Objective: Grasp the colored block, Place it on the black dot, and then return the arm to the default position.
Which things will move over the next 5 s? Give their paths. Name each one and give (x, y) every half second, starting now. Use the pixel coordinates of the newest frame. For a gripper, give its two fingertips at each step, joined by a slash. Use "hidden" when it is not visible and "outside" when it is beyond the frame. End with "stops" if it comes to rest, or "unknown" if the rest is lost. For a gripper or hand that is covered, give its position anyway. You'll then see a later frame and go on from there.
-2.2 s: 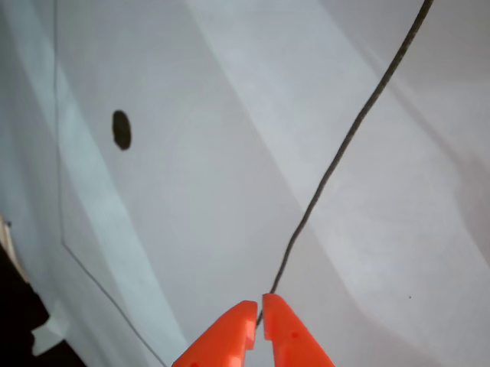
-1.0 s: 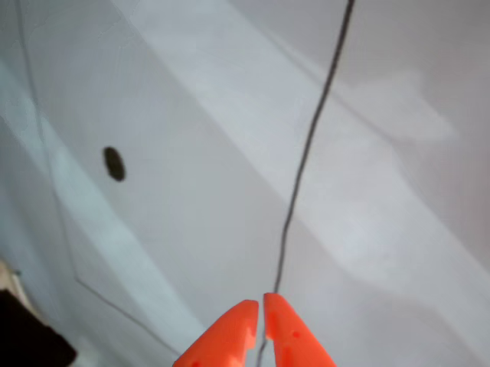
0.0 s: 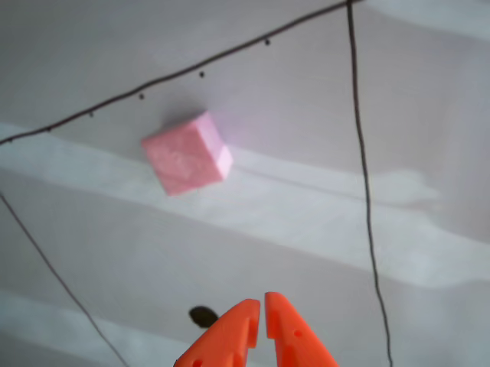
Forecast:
pink foam block: (188, 154) (179, 180) (202, 221) (207, 230) (205, 228) (196, 234) (159, 271) (148, 280) (175, 293) (202, 305) (229, 318)
orange gripper: (254, 300)/(271, 293) (255, 300)/(272, 292) (254, 300)/(271, 293) (215, 298)/(271, 293) (168, 296)/(271, 294) (122, 295)/(270, 294) (83, 301)/(270, 294) (73, 304)/(270, 295) (110, 300)/(272, 295) (147, 296)/(274, 295) (184, 293)/(276, 295)

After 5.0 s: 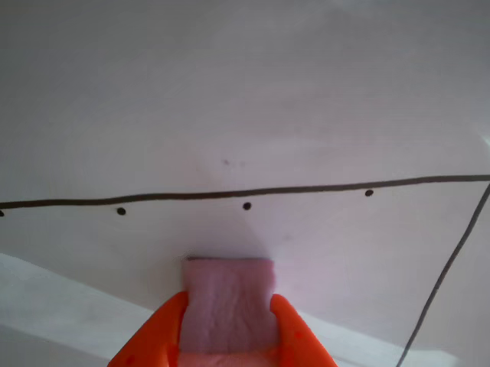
pink foam block: (229, 318) (229, 318) (230, 318) (230, 318) (230, 319) (230, 319) (230, 319) (230, 319) (222, 319) (200, 326) (170, 265)
orange gripper: (184, 293)/(276, 295) (185, 292)/(276, 295) (185, 292)/(276, 295) (185, 292)/(276, 295) (185, 293)/(276, 296) (185, 293)/(276, 296) (186, 293)/(276, 296) (186, 293)/(276, 296) (173, 293)/(273, 295) (119, 296)/(268, 294) (116, 295)/(269, 293)

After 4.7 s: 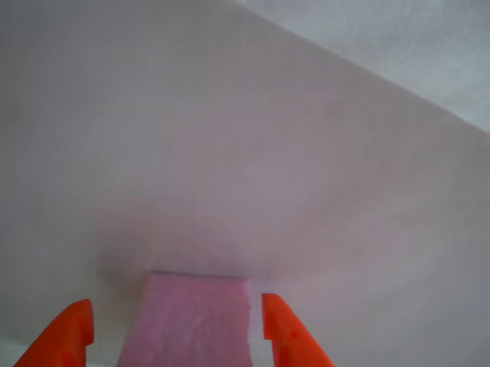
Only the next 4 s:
pink foam block: (191, 333) (155, 219) (201, 158) (243, 168) (229, 152) (168, 137) (122, 132) (106, 127) (96, 124)
orange gripper: (86, 300)/(268, 294) (136, 291)/(270, 292) (252, 301)/(269, 294) stops

